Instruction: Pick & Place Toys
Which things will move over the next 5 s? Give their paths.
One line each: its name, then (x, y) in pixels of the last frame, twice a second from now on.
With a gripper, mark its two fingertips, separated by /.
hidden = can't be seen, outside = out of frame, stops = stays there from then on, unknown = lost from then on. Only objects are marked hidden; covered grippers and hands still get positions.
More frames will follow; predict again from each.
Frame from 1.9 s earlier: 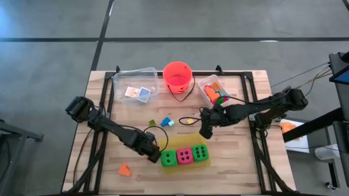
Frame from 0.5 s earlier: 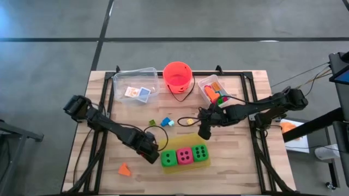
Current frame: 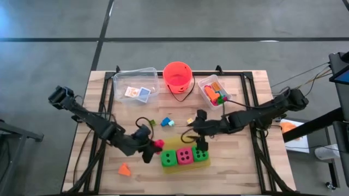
pink letter block: (159, 146) (168, 149) (173, 141) (177, 141) (178, 143) (178, 143) (177, 143) (194, 119) (210, 95) hidden hidden
robot's left gripper: (160, 146)/(161, 148) (171, 148)/(171, 152) (176, 139)/(177, 142) (181, 141)/(181, 144) (181, 144)/(180, 148) (181, 142)/(180, 150) (176, 139)/(176, 152) (153, 136)/(159, 147) (141, 143)/(148, 153) stops
robot's right gripper: (188, 136)/(188, 127) (187, 143)/(188, 132) (185, 142)/(187, 131) (180, 139)/(183, 128) (176, 139)/(178, 130) (177, 135)/(177, 135) (178, 135)/(178, 135) (194, 112)/(194, 112) (212, 89)/(212, 89) (221, 93)/(221, 93) (223, 100)/(223, 100)

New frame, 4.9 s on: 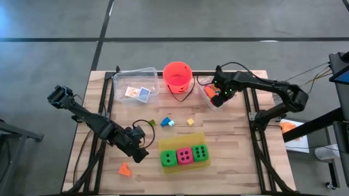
robot's left gripper: (141, 143)/(148, 153) (141, 143)/(148, 153) (141, 142)/(148, 153) (141, 142)/(148, 153) (140, 142)/(147, 152) (138, 149)/(142, 160) (129, 160)/(131, 174) (126, 162)/(124, 176) (128, 160)/(125, 175) stops
robot's right gripper: (223, 99)/(223, 99) (223, 101)/(223, 101) (223, 101)/(223, 101) (222, 101)/(223, 101) (221, 103)/(225, 99) (221, 102)/(225, 98) (220, 103)/(224, 99) (211, 110)/(214, 105) stops

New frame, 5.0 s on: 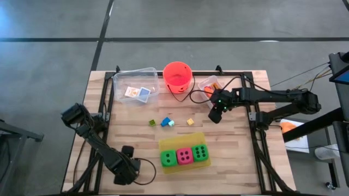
orange triangular letter block: hidden hidden hidden hidden (170, 139) (179, 128) (177, 125) stops
robot's left gripper: (129, 160)/(126, 173) (128, 165)/(126, 170) (133, 166)/(132, 171) (152, 144)/(154, 149) (175, 134)/(176, 140) (181, 124)/(183, 128) (175, 110)/(178, 113) (174, 113)/(177, 116) (175, 117)/(178, 121) (178, 120)/(181, 124) (178, 120)/(183, 127)
robot's right gripper: (210, 112)/(213, 108) (210, 112)/(213, 108) (205, 113)/(208, 108) (193, 127)/(194, 121) (192, 136)/(192, 129) (189, 132)/(189, 125) (181, 123)/(183, 116) (175, 123)/(178, 116) (176, 125)/(179, 118) (177, 124)/(179, 119) (178, 123)/(179, 123)

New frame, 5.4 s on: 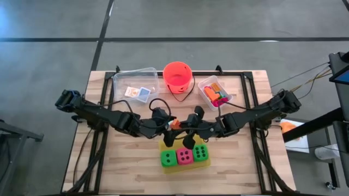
orange triangular letter block: (176, 125) (188, 113) (200, 100) (210, 89) (214, 87) (216, 85) hidden hidden (214, 88) stops
robot's left gripper: (177, 118)/(184, 130) (170, 116)/(178, 129) (155, 129)/(162, 143) (153, 135)/(156, 152) (152, 134)/(155, 151) (151, 135)/(155, 151) stops
robot's right gripper: (178, 124)/(178, 123) (180, 129)/(181, 129) (193, 118)/(193, 117) (215, 92)/(215, 91) (220, 86)/(221, 86) (220, 86)/(221, 86) (219, 88)/(219, 88) (218, 90)/(218, 89) (219, 90)/(219, 90) (218, 94)/(221, 91) (218, 92)/(223, 88)

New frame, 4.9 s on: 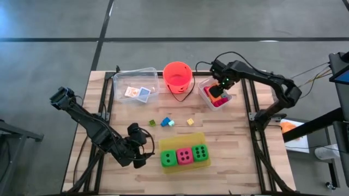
robot's right gripper: (218, 93)/(223, 89) (213, 100)/(217, 95) (198, 123)/(197, 115) (192, 126)/(191, 119) (190, 126)/(188, 119) (191, 126)/(189, 120) (190, 126)/(189, 119) (190, 127)/(189, 122) (190, 125)/(190, 121) (192, 108)/(192, 104) (203, 84)/(206, 82)

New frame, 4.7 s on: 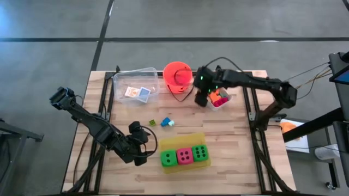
robot's left gripper: (151, 135)/(154, 151) (151, 134)/(154, 151) (151, 134)/(154, 150) (151, 134)/(154, 150) (151, 134)/(154, 150) (151, 134)/(154, 150) (148, 129)/(152, 146) (144, 131)/(143, 147) stops
robot's right gripper: (196, 96)/(197, 93) (203, 86)/(206, 84) (203, 89)/(205, 87) (202, 89)/(205, 86) (202, 91)/(207, 87) (202, 92)/(209, 86) (201, 98)/(206, 90) (183, 118)/(183, 106) (172, 122)/(176, 112) (167, 128)/(173, 119) (168, 125)/(174, 117)

